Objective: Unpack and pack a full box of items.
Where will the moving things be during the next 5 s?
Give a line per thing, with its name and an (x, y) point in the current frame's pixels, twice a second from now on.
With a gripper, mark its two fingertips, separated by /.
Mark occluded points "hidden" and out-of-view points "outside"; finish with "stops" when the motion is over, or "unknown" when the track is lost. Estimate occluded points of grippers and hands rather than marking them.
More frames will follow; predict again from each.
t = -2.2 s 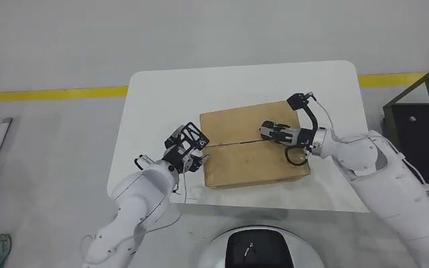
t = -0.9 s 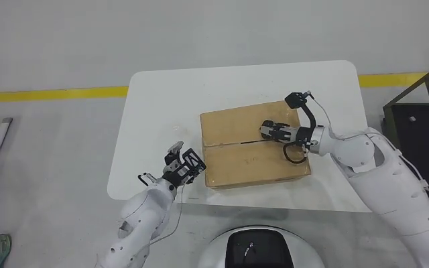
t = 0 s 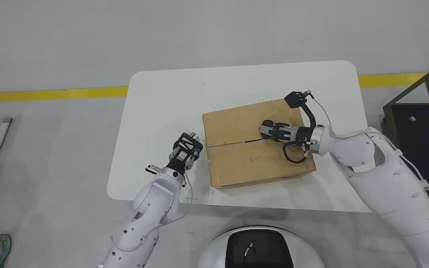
clear tape strip: (190, 145) (189, 141) (195, 136) (213, 135) (232, 135) (255, 137) stops
robot's left gripper: (192, 132)/(199, 138) (178, 125)/(196, 135) (185, 116)/(186, 117) (168, 91)/(214, 117) (209, 79)/(250, 116) (274, 88)/(297, 134) (249, 75)/(283, 118) (164, 105)/(177, 110) (131, 130)/(139, 132) (107, 130)/(158, 141) (107, 131)/(158, 141)
robot's right gripper: (259, 129)/(260, 129) (259, 129)/(260, 129) (259, 129)/(259, 129) (259, 127)/(260, 127) (304, 102)/(304, 102) (338, 112)/(338, 112) (330, 111)/(337, 112) (283, 110)/(283, 110) (215, 133)/(215, 133) (206, 139)/(207, 139) (224, 144)/(224, 144)

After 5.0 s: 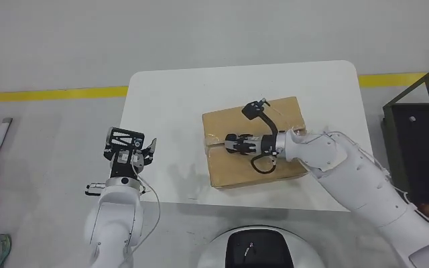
robot's left gripper: (107, 131)/(158, 141) (107, 131)/(158, 141) (107, 131)/(158, 141) (107, 131)/(158, 141) (107, 131)/(158, 141) (107, 131)/(158, 141) (107, 131)/(158, 141) (115, 127)/(168, 141) (120, 128)/(174, 143) stops
robot's right gripper: (224, 144)/(224, 144) (249, 138)/(249, 138) (298, 132)/(298, 132) (283, 120)/(283, 120) (207, 142)/(207, 142) (233, 137)/(233, 137) (300, 124)/(300, 124) (421, 94)/(421, 94) (392, 106)/(398, 105) (365, 119)/outside (364, 120)/outside

